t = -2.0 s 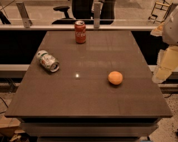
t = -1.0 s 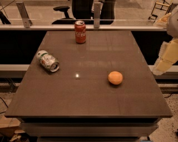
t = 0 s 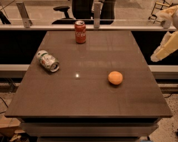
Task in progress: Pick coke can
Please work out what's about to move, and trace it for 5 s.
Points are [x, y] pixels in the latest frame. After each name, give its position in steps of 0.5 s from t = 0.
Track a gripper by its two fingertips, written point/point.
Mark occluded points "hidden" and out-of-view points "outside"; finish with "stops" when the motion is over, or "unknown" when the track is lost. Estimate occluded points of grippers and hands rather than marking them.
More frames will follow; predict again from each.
robot gripper with yellow fingers: [153, 59]/[157, 14] [148, 55]/[154, 14] [143, 52]/[151, 14] [139, 49]/[148, 13] [136, 48]/[144, 13] [133, 47]/[140, 14] [129, 47]/[135, 14] [123, 45]/[130, 14] [116, 45]/[124, 16] [109, 45]/[116, 19] [104, 44]/[110, 20]

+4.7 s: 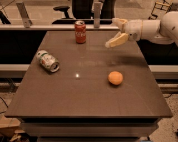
robot gripper with yellow fingers: [107, 45]/[113, 21] [102, 44]/[109, 20] [97, 43]/[104, 20] [94, 42]/[102, 20] [93, 40]/[106, 20] [92, 40]/[104, 20] [89, 40]/[100, 21] [87, 40]/[97, 21] [83, 40]/[92, 21] [78, 40]/[87, 21] [76, 39]/[86, 22]

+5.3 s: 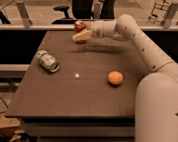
red coke can: [80, 32] [78, 33] [77, 33] [78, 32] [79, 31] [80, 29] [81, 28] [81, 25] [80, 21] [81, 18] [82, 16]
robot gripper with yellow fingers: [74, 38]/[83, 22] [73, 35]/[79, 25] [74, 33]/[79, 25] [75, 32]/[79, 24] [76, 31]/[80, 23] [77, 29]/[81, 21] [78, 28]/[82, 19] [78, 25]/[82, 16] [77, 21]/[82, 12] [77, 17]/[82, 9] [78, 15]/[83, 7]

